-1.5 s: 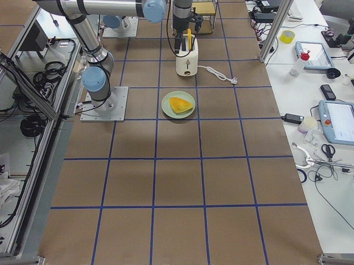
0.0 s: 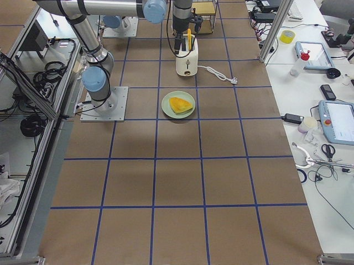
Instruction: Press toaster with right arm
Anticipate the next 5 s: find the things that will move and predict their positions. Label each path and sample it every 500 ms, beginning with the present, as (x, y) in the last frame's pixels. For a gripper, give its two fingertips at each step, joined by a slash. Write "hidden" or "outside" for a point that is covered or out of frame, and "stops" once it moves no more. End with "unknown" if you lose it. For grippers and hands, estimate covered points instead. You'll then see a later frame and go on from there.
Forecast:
robot's right gripper: (179, 44)/(177, 54) (180, 44)/(178, 55) (181, 44)/(179, 55) (181, 48)/(180, 53) (183, 50)/(183, 50) (187, 51)/(187, 51) (187, 60)/(187, 60) (187, 62)/(187, 62) stops

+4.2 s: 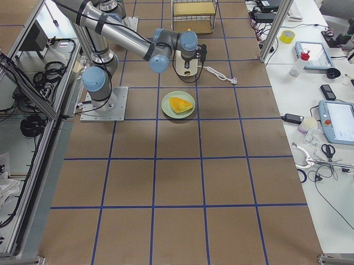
robot's right gripper: (187, 62)/(187, 62) (187, 61)/(187, 61) (186, 64)/(186, 64) (187, 65)/(187, 65) (186, 66)/(186, 66) (186, 67)/(186, 67) (187, 67)/(187, 67) (187, 65)/(186, 75) (185, 55)/(183, 68) (181, 48)/(178, 61) (177, 41)/(174, 53)

